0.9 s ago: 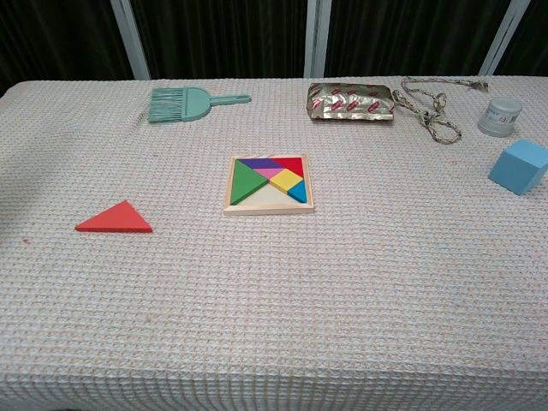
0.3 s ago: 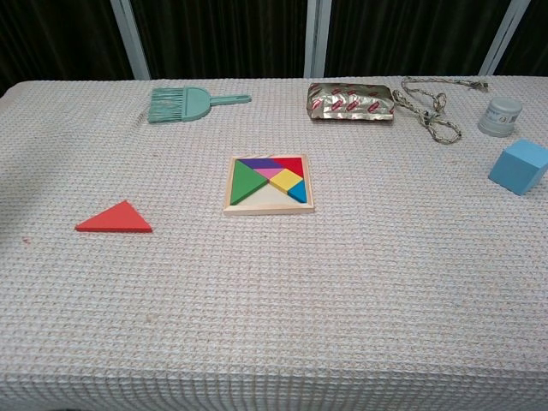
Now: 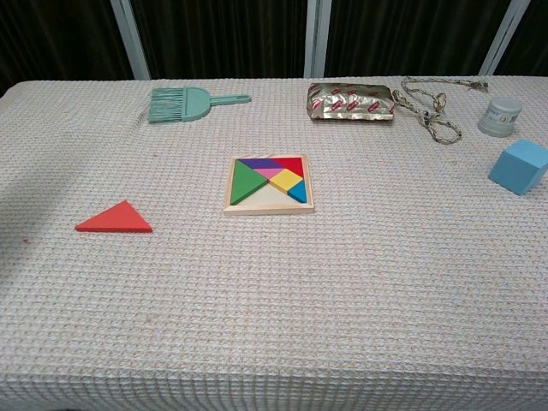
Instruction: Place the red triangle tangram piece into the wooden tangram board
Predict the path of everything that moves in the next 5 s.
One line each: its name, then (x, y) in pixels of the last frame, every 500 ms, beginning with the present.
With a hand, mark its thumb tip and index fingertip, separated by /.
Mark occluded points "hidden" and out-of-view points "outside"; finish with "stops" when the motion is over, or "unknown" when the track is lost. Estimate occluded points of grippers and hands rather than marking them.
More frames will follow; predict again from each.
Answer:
red triangle tangram piece: (117, 219) (117, 219) (117, 219) (117, 219) (117, 219) (117, 219) (117, 219) (120, 216) (132, 197) (182, 193) (224, 189)
five-fingered robot hand: outside (56, 244)/(90, 160) (81, 249)/(109, 180) (103, 238)/(123, 187) (110, 234)/(129, 189) (111, 230)/(126, 198) (112, 230)/(123, 201) (114, 227)/(124, 198) (125, 208)/(136, 179) (176, 202)/(182, 176) (218, 198)/(221, 171)

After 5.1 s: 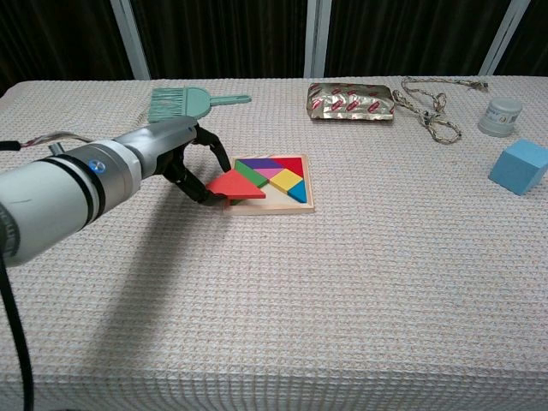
red triangle tangram piece: (231, 187) (246, 190) (261, 193) (267, 192) (266, 190) (265, 186) (265, 186) (266, 186) (268, 188) (269, 191) (269, 194)
five-fingered robot hand: (226, 197)/(229, 170) (244, 199)/(244, 173) (259, 202)/(258, 176) (265, 201)/(264, 175) (264, 197)/(264, 165) (254, 185)/(258, 151) (235, 172)/(241, 157) (234, 178)/(241, 170) (240, 188)/(247, 180) stops

